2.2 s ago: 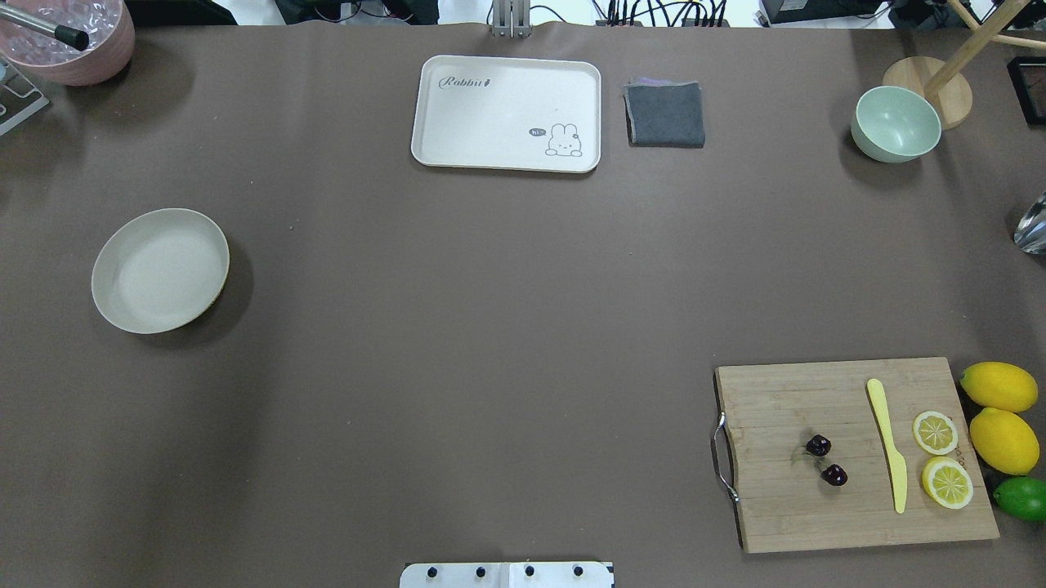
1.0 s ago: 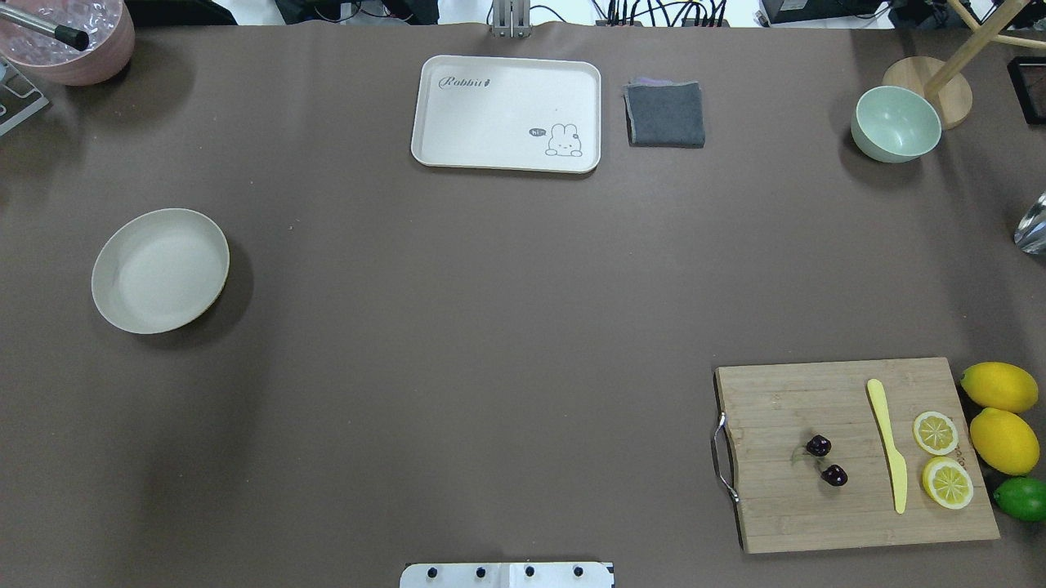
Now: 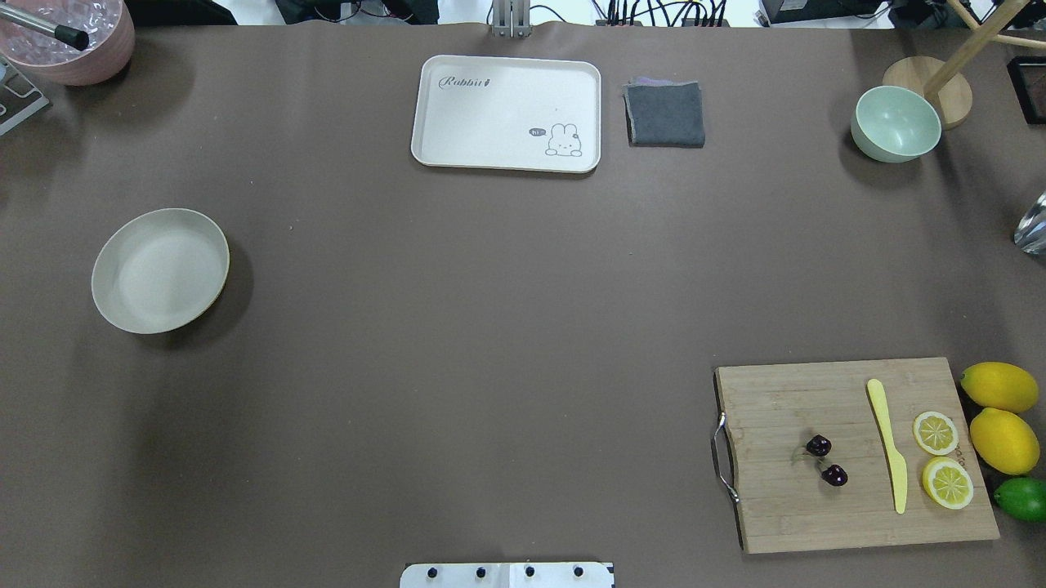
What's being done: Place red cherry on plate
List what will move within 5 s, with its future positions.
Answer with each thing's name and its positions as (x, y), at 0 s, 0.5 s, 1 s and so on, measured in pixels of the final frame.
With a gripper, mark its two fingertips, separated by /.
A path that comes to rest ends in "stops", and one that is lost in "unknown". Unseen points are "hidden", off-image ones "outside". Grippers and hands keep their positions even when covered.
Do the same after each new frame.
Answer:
round cream plate: (160, 271) (160, 271) (160, 271) (177, 273) (247, 272) (396, 287) (510, 319) (526, 330) stops
robot's left gripper: outside (13, 244)/(59, 254) (81, 267)/(116, 273) (119, 279)/(125, 280) (176, 261)/(179, 261) (351, 284)/(354, 284) (454, 328)/(459, 327) (409, 314)/(451, 307) (252, 224)/(310, 221) outside/(34, 132) outside
robot's right gripper: outside (1028, 266)/outside (1024, 269)/outside (1025, 269)/outside (1029, 271)/outside (1030, 273)/outside (1030, 274)/outside (1000, 276)/outside (886, 319)/(947, 332) (821, 392)/(883, 400) (807, 459)/(866, 455)

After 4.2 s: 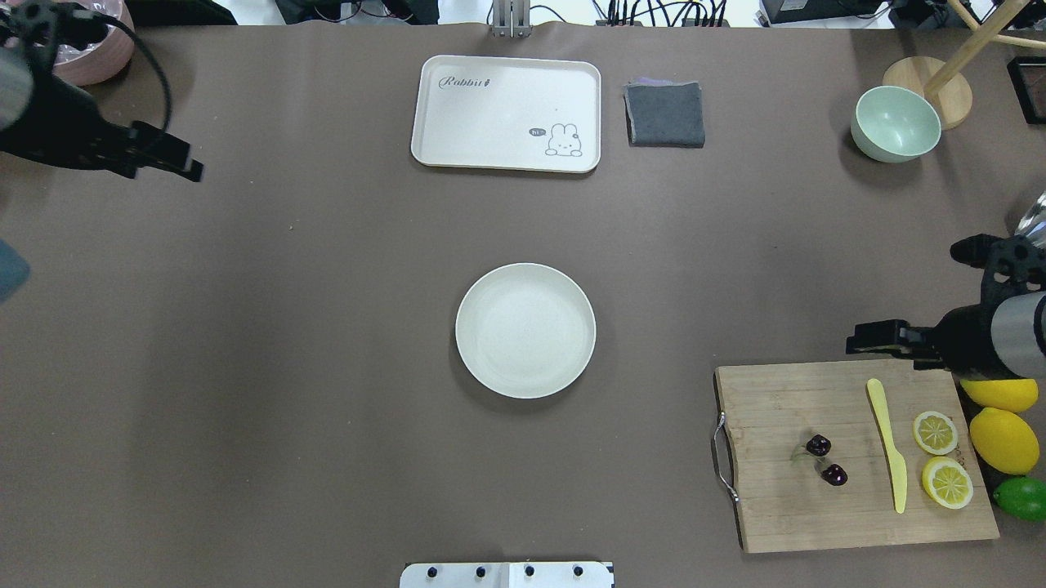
pair of dark red cherries: (825, 461) (825, 461) (825, 461) (825, 461) (775, 435) (720, 407) (644, 376) (550, 346) (497, 330) stops
robot's left gripper: (135, 170)/(196, 174) outside outside outside outside outside outside outside outside outside outside
robot's right gripper: (849, 348)/(910, 361) (811, 425)/(873, 428) (808, 468)/(862, 461) (813, 474)/(856, 467) (817, 471)/(834, 468) (767, 429)/(784, 428) (647, 395)/(665, 396) (531, 337)/(552, 344) (528, 292)/(591, 315) (674, 258)/(747, 265) (925, 217)/(999, 204)

